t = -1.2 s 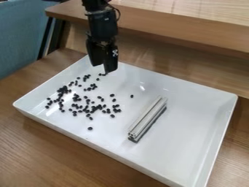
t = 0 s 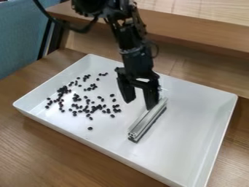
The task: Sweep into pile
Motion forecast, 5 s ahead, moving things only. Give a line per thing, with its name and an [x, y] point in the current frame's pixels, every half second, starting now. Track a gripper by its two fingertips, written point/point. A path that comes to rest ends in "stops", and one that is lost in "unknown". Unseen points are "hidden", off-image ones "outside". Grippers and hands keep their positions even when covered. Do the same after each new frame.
silver aluminum bar: [148, 119] [148, 119] [146, 120] [141, 124] [136, 128] [130, 130] [119, 121] [108, 112] [97, 104] [92, 96] [90, 89]
black beans: [83, 100] [83, 100] [83, 100] [83, 100] [83, 100] [83, 100] [82, 99] [81, 98] [78, 95] [75, 92] [74, 90]
black robot gripper: [130, 102]/[151, 109] [131, 109]/[154, 118] [131, 115]/[152, 126] [129, 121]/[147, 131] [127, 127]/[141, 136] [123, 130]/[133, 139] [113, 121]/[122, 129] [102, 111]/[110, 119] [92, 104]/[99, 112] [87, 97]/[94, 103] [85, 90]/[92, 97]

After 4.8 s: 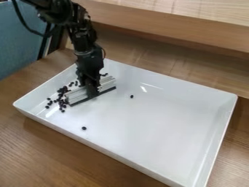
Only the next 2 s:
black robot gripper: [86, 91]/[93, 98] [84, 87]/[91, 94] [82, 80]/[90, 87] [80, 74]/[90, 81] [78, 67]/[90, 75]

